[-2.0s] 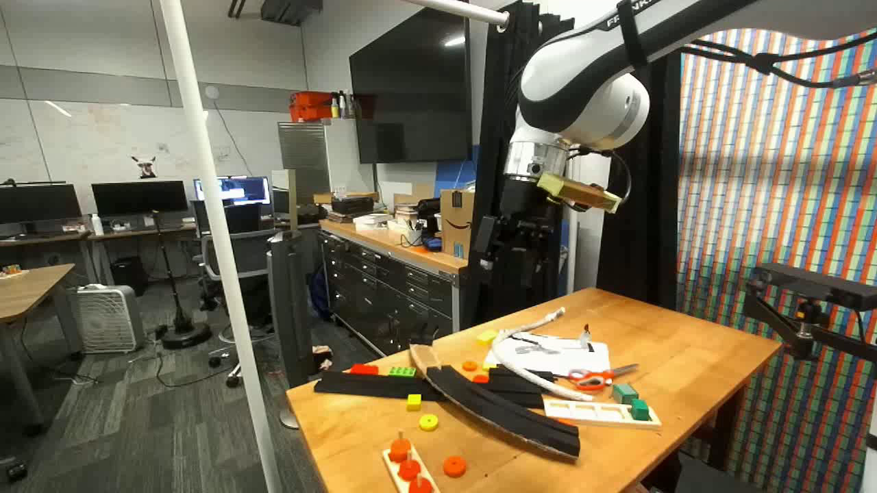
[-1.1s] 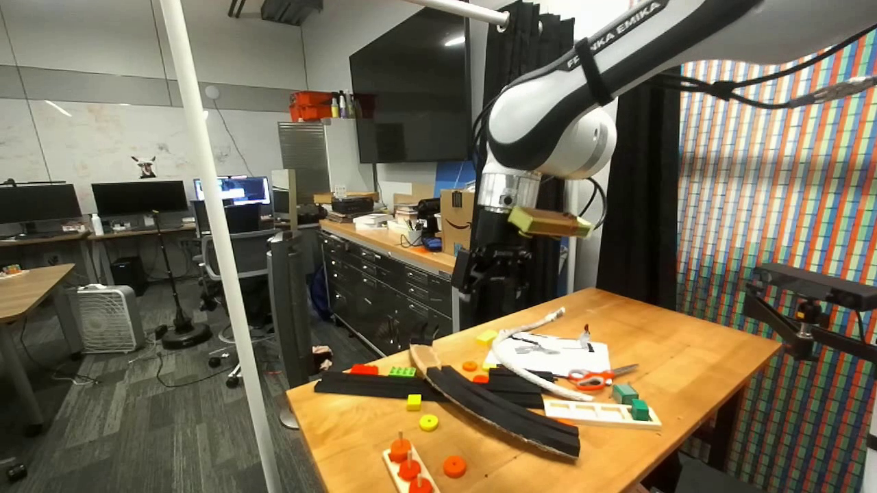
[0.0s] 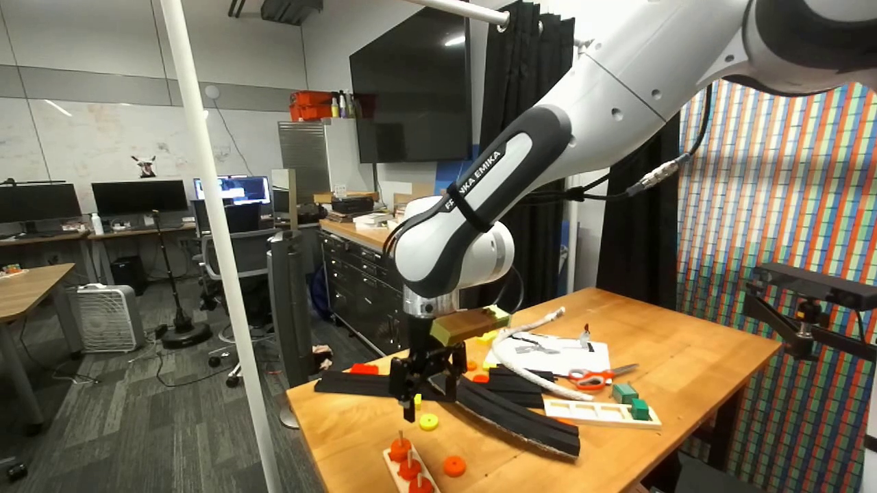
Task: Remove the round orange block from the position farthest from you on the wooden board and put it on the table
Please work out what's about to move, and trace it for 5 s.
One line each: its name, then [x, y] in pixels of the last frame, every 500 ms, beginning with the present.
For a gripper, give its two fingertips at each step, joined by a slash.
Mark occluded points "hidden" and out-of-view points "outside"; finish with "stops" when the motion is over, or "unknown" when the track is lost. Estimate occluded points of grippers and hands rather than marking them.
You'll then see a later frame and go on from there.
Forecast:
gripper: [450, 399]/[412, 418] [432, 406]/[397, 425] [423, 425]/[386, 444] [423, 426]/[383, 444] [425, 424]/[384, 442] [425, 426]/[383, 445] [424, 430]/[382, 450] [425, 434]/[383, 454] [422, 431]/[379, 450] [416, 435]/[385, 449] [410, 438]/[392, 447]

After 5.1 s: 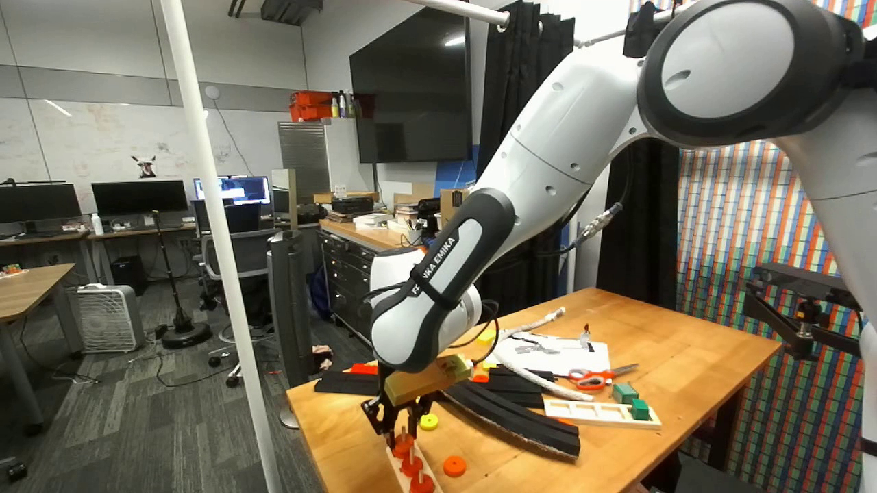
round orange block: [404, 441] [401, 424] [401, 412] [393, 403] [387, 397] [390, 405] [388, 410] stops
gripper: [411, 436]/[392, 444] [408, 416]/[389, 425] [408, 404]/[389, 414] [398, 393]/[381, 402] [393, 391]/[378, 399] [396, 400]/[381, 408] [394, 404]/[380, 412] [401, 394]/[371, 409] [404, 348]/[370, 362] [435, 298]/[394, 304] [509, 294]/[465, 293]

